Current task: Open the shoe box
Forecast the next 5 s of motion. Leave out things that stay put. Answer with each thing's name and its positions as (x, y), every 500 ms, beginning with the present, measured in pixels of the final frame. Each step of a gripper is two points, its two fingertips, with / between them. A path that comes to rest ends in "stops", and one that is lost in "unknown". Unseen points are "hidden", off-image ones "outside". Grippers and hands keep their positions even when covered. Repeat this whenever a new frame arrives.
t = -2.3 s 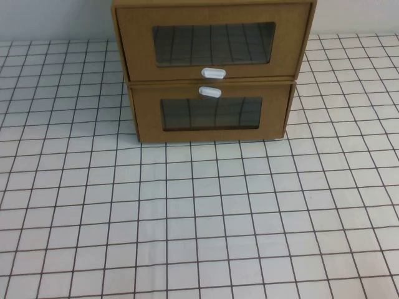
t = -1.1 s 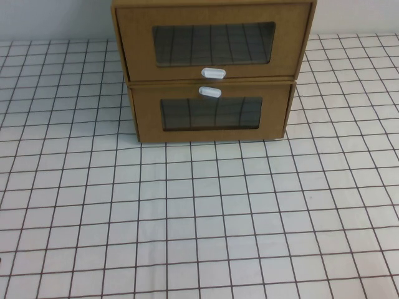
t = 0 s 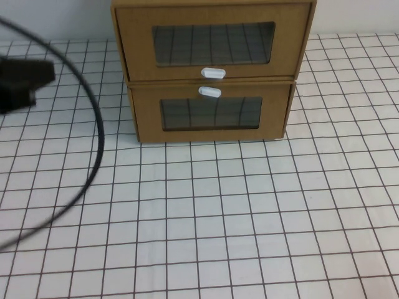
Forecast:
brown cardboard shoe box drawer: (214, 39) (214, 39) (214, 39) (214, 39) (214, 39) (214, 40) (215, 41) (216, 42) (216, 43) (217, 46) (217, 47)
right gripper: outside outside outside outside outside outside outside (228, 95)/(210, 130) (225, 83)/(210, 115) (220, 79)/(211, 106) (219, 75)/(213, 98)

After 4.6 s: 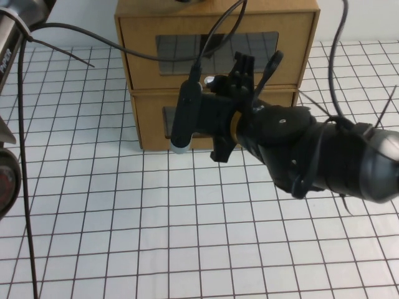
brown cardboard shoe box drawer: (217, 47) (217, 47) (217, 47) (216, 47) (214, 45) (214, 45) (214, 53) (215, 62) (219, 86) (218, 92) (217, 93)
right gripper: (219, 78)/(212, 105) (219, 74)/(214, 95) (219, 75)/(214, 93) (217, 77)/(215, 88) (214, 75)/(213, 83) (214, 75)/(212, 82) (216, 91)/(214, 99) (218, 112)/(217, 120) (226, 152)/(224, 160) (229, 164)/(225, 177) (260, 167)/(245, 193)

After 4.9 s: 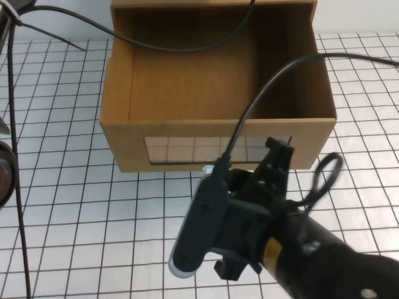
right gripper: (236, 173)/(223, 198) (355, 140)/(330, 171) outside outside outside outside outside outside outside outside outside

